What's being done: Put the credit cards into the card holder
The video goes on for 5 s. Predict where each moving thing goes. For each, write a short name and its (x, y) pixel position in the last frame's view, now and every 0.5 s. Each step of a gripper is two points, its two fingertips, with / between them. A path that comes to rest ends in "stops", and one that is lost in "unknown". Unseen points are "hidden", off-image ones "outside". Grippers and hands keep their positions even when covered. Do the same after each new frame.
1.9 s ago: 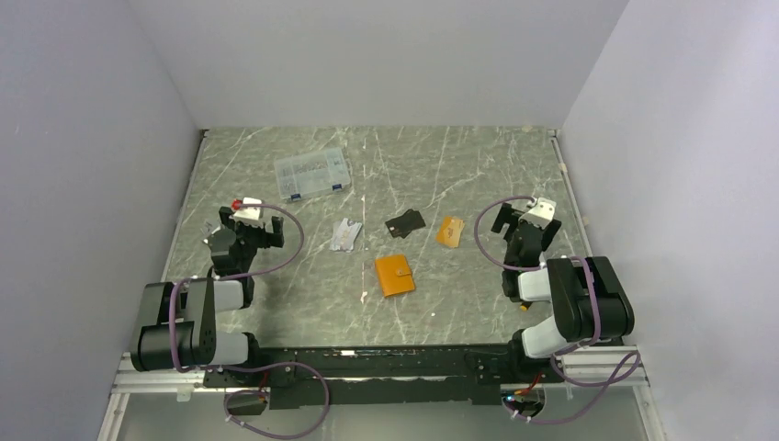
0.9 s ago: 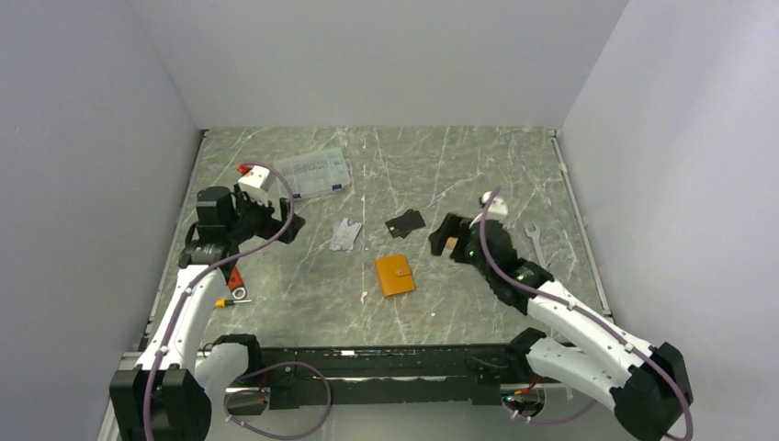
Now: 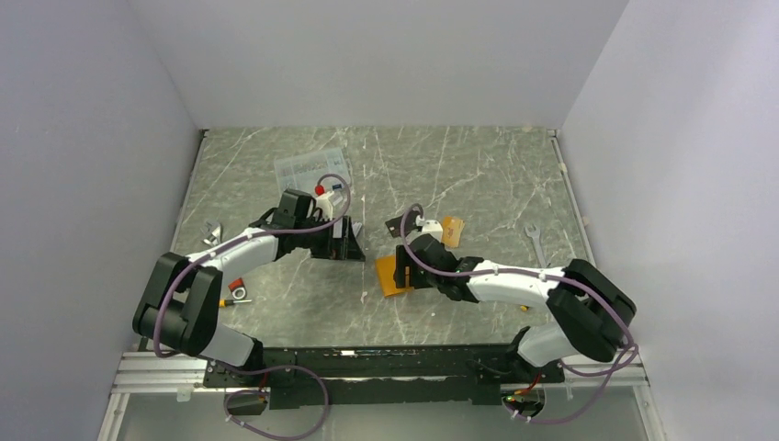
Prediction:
orange card holder: (394, 275) (394, 275) (392, 275) (388, 275) (384, 273) (390, 275) (373, 222) (346, 224) (347, 241) stops
robot's left gripper: (342, 256)/(364, 257) (349, 258)/(370, 263) (365, 269)/(381, 272) (371, 266)/(388, 270) (377, 270)/(391, 273) (383, 277)/(384, 277) (368, 227)/(368, 227) (341, 235)/(341, 235) (344, 248)/(345, 248) stops
robot's right gripper: (395, 276)/(420, 274) (400, 272)/(411, 273) (403, 279)/(406, 280) (402, 282)/(402, 282) (398, 281)/(398, 281) (406, 281)/(409, 282) (390, 241)/(411, 242) (359, 246)/(382, 243) (353, 240)/(374, 238) (353, 243)/(370, 241) (356, 243)/(361, 242)

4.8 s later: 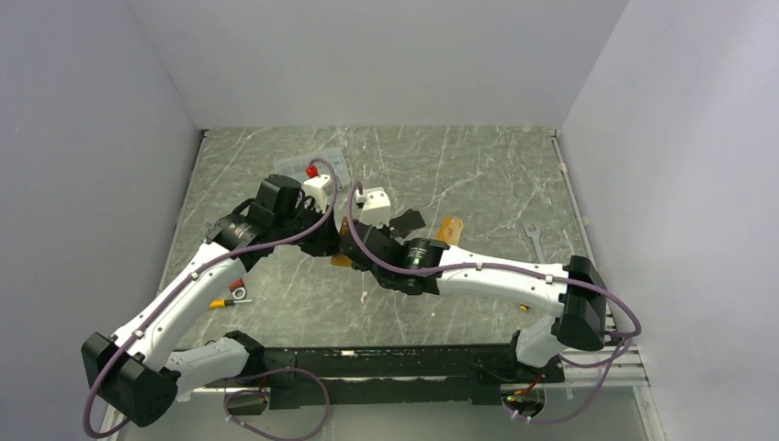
orange card holder: (349, 242) (347, 241) (351, 241) (355, 241) (357, 241) (358, 240) (361, 240) (364, 242) (368, 242) (374, 245) (363, 255)
robot's left gripper: (346, 248)/(346, 248) (349, 245)/(349, 245) (353, 242)/(353, 242) (352, 247)/(352, 247) (350, 246)/(350, 246) (351, 246)/(351, 246) (354, 245)/(354, 245) (358, 247)/(359, 247) (361, 245)/(361, 245) (366, 248)/(366, 248) (363, 249)/(368, 254)
robot's right gripper: (355, 245)/(364, 243) (359, 240)/(359, 240) (371, 235)/(371, 235) (397, 233)/(397, 233) (375, 226)/(408, 226) (363, 236)/(384, 234) (382, 237)/(391, 237) (385, 240)/(388, 240) (388, 249)/(396, 249) (386, 246)/(395, 244) (386, 251)/(386, 250)

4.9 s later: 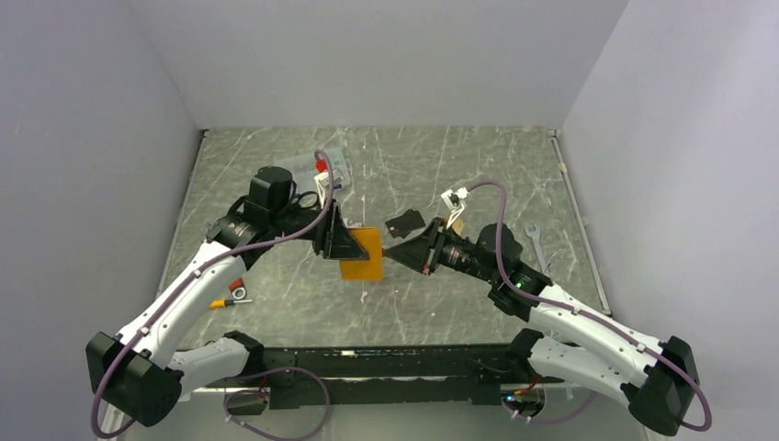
orange card holder: (362, 253) (372, 265) (377, 280) (375, 299) (380, 302) (380, 300) (380, 305) (380, 307) (378, 312) (366, 311) (361, 310)
robot's left gripper: (364, 250)/(368, 255) (349, 239)/(364, 249) (341, 239)/(355, 252) (332, 246)/(346, 258) (351, 266)/(364, 280) (367, 270)/(381, 287) (366, 268)/(379, 286) (357, 271)/(367, 289) (359, 287)/(360, 287) stops
robot's right gripper: (386, 251)/(386, 250) (391, 253)/(391, 253) (378, 278)/(378, 278) (394, 295)/(395, 295) (403, 300)/(403, 300) (396, 301)/(397, 301) (400, 301)/(400, 301) (410, 307)/(410, 307) (416, 315)/(421, 315) (410, 285)/(424, 285) (368, 293)/(387, 286)

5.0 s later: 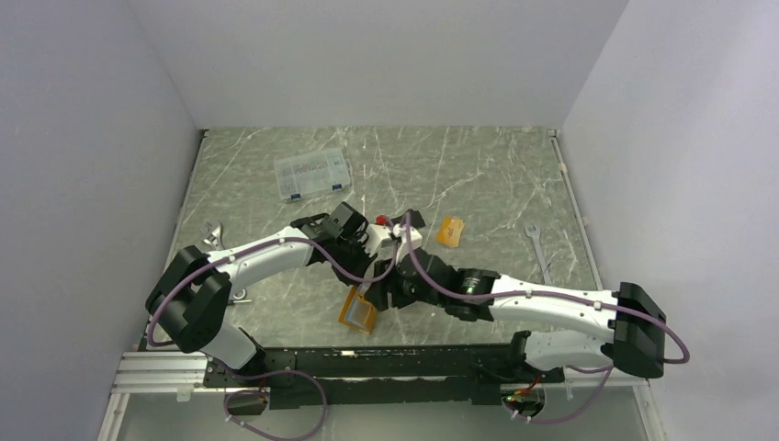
orange card holder: (360, 309) (366, 303) (369, 300) (370, 293) (372, 291) stops
robot's left gripper: (361, 283)/(361, 283) (360, 279)/(360, 279) (366, 272)/(366, 272) (364, 262)/(364, 262) (364, 261)/(364, 261) (360, 267)/(360, 267) (361, 266)/(363, 268) (336, 227)/(347, 230) (325, 223)/(333, 226) (322, 217)/(329, 222) (330, 218)/(335, 225)
robot's right gripper: (366, 295)/(386, 288) (377, 304)/(396, 298) (401, 304)/(415, 303) (403, 260)/(415, 261) (381, 281)/(386, 280) (389, 298)/(391, 298) (377, 297)/(379, 297) (388, 283)/(396, 283) (367, 219)/(380, 220) (354, 227)/(366, 230) (354, 225)/(363, 229)

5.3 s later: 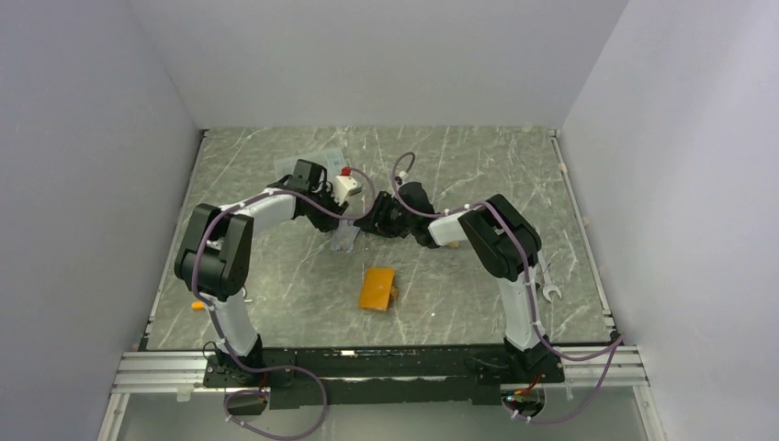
silver credit card: (347, 235) (347, 235) (348, 236) (352, 239) (352, 220) (353, 219) (352, 218) (350, 217) stops
robot's left gripper: (333, 222)/(338, 227) (336, 221)/(341, 226) (338, 221)/(341, 226) (325, 217)/(330, 223) (328, 206)/(336, 212) (338, 217)/(342, 220) (339, 217)/(343, 220) (341, 217)/(342, 217) (342, 215)/(342, 215) (342, 214)/(342, 214) (342, 208)/(342, 208)
robot's right gripper: (355, 225)/(362, 229) (355, 226)/(358, 228) (358, 230)/(358, 231) (362, 236)/(362, 236) (360, 213)/(360, 213) (362, 213)/(362, 213) (360, 212)/(360, 212) (356, 210)/(356, 210) (352, 212)/(352, 212) (348, 216)/(349, 216) (344, 220)/(345, 220)

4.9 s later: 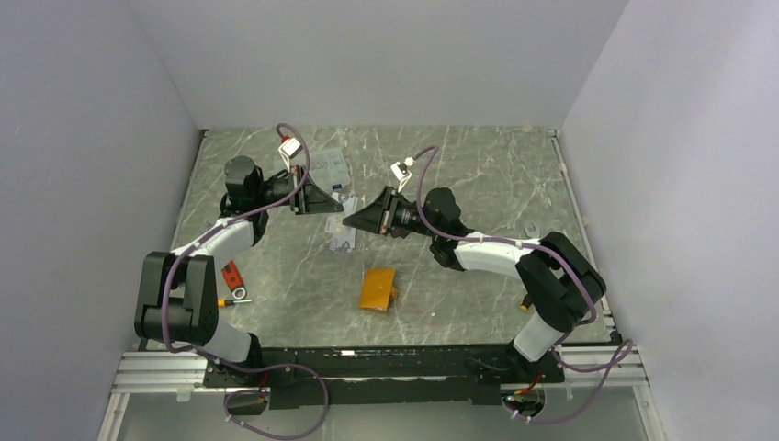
orange card holder: (377, 289) (377, 289) (377, 289) (377, 289) (377, 288) (374, 285) (376, 278) (377, 271) (380, 275) (381, 283) (382, 283)
silver credit card: (342, 216) (360, 216) (408, 276) (416, 304) (422, 309) (425, 309) (424, 305) (423, 301) (419, 296) (412, 292) (405, 289)
robot's left gripper: (342, 208)/(342, 208) (340, 213)/(343, 213) (365, 271)/(383, 283) (379, 279)/(396, 306) (379, 272)/(391, 305) (369, 264)/(382, 294) (347, 256)/(358, 271) (346, 256)/(347, 256) (369, 273)/(369, 273) (376, 275)/(376, 275) (367, 275)/(367, 275)
robot's right gripper: (344, 220)/(345, 220) (363, 223)/(363, 223) (414, 292)/(414, 292) (419, 311)/(420, 311) (426, 316)/(426, 316) (428, 317)/(428, 317) (428, 316)/(428, 316) (426, 311)/(426, 311) (424, 303)/(424, 303) (409, 288)/(409, 288) (404, 293)/(404, 293)

